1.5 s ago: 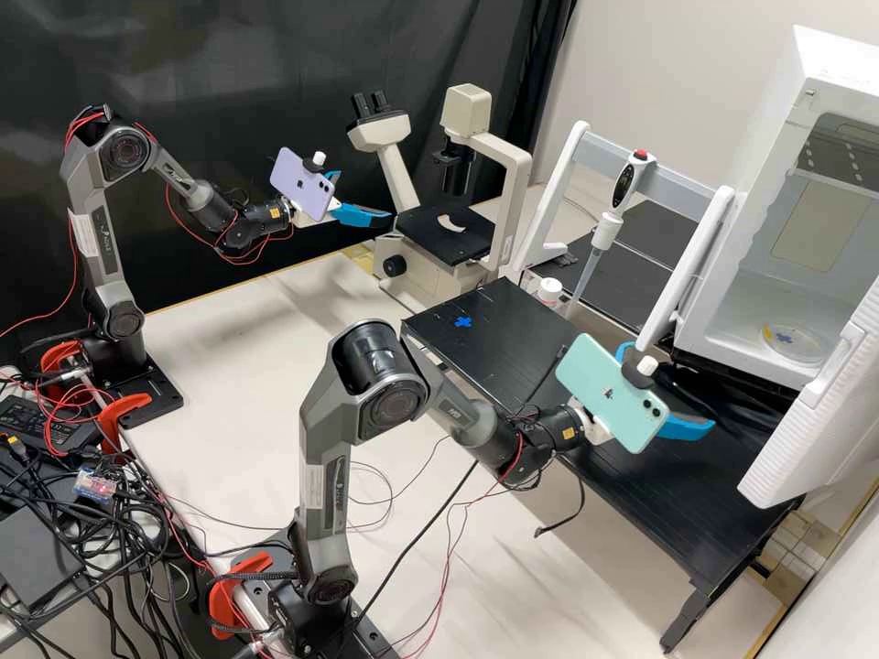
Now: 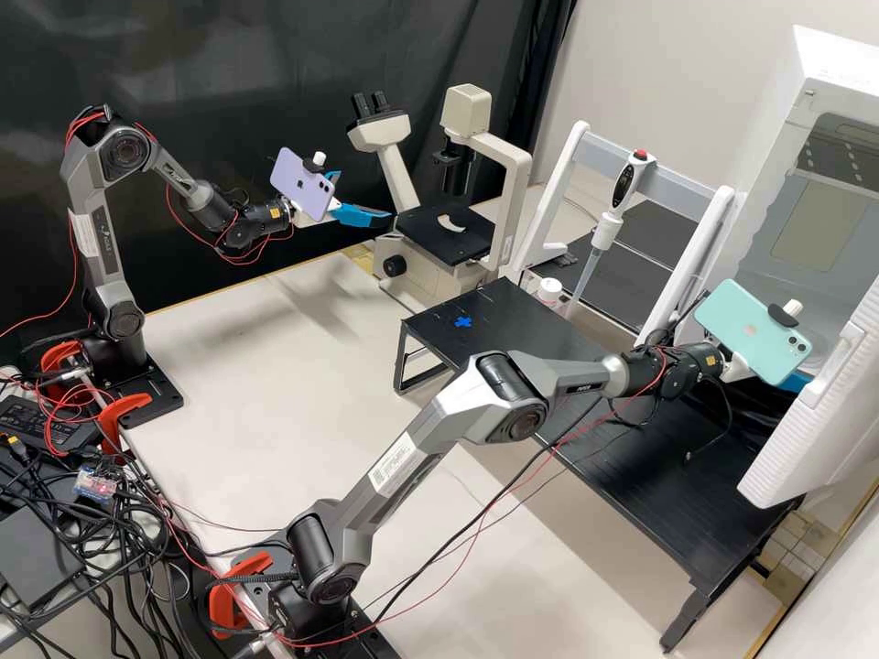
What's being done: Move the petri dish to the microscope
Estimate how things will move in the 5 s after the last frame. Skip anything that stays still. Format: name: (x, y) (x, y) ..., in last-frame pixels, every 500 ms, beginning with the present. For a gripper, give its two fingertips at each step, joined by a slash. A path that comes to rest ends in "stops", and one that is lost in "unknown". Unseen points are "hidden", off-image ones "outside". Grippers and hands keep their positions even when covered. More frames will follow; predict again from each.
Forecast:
robot's right gripper: (818, 382)/(753, 316) (830, 385)/(764, 320) (849, 364)/(775, 304) (836, 371)/(764, 313) (826, 364)/(753, 308) (828, 376)/(754, 318) (818, 367)/(769, 331) stops

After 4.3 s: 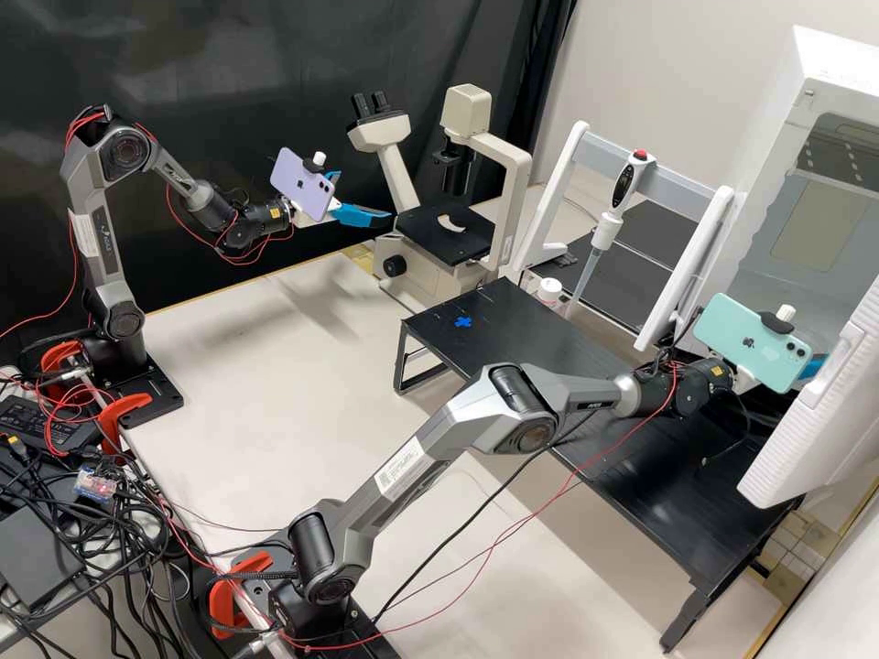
clear petri dish: (794, 343) (790, 345) (772, 362) (710, 329) (577, 268) (444, 207) hidden hidden hidden hidden hidden
robot's right gripper: (815, 370)/(766, 334) (819, 375)/(769, 337) (808, 383)/(757, 341) (737, 353)/(683, 312) (594, 277)/(537, 254) (477, 208)/(419, 208) (460, 215)/(409, 215) (480, 229)/(432, 223) (483, 232)/(438, 221) (470, 221)/(425, 214) (470, 220)/(425, 214)

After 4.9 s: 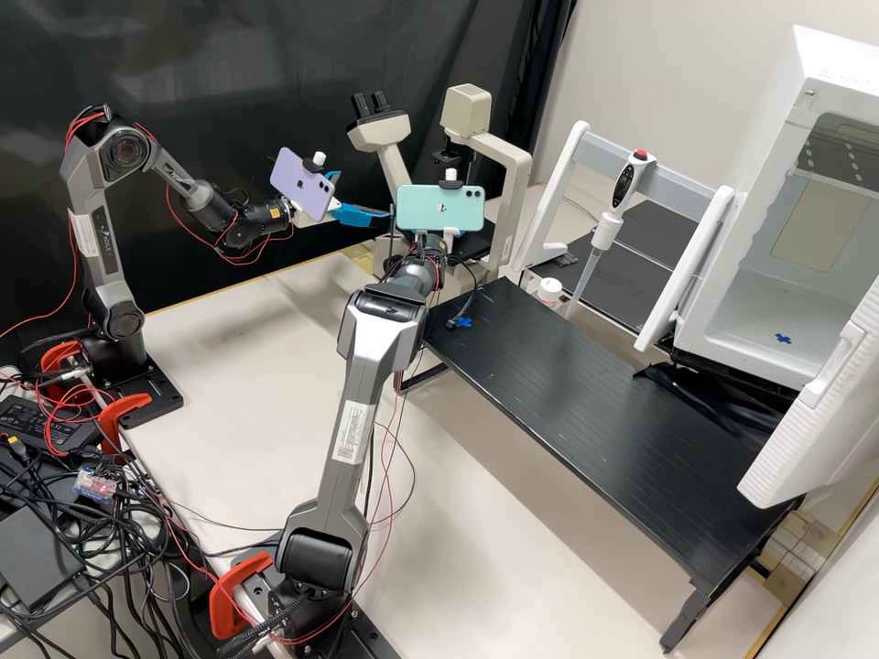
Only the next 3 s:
robot's right gripper: (468, 217)/(423, 212) (488, 233)/(444, 223) (478, 230)/(432, 223) (472, 225)/(426, 218) (487, 227)/(417, 219) (492, 234)/(421, 225) (496, 218)/(416, 217)

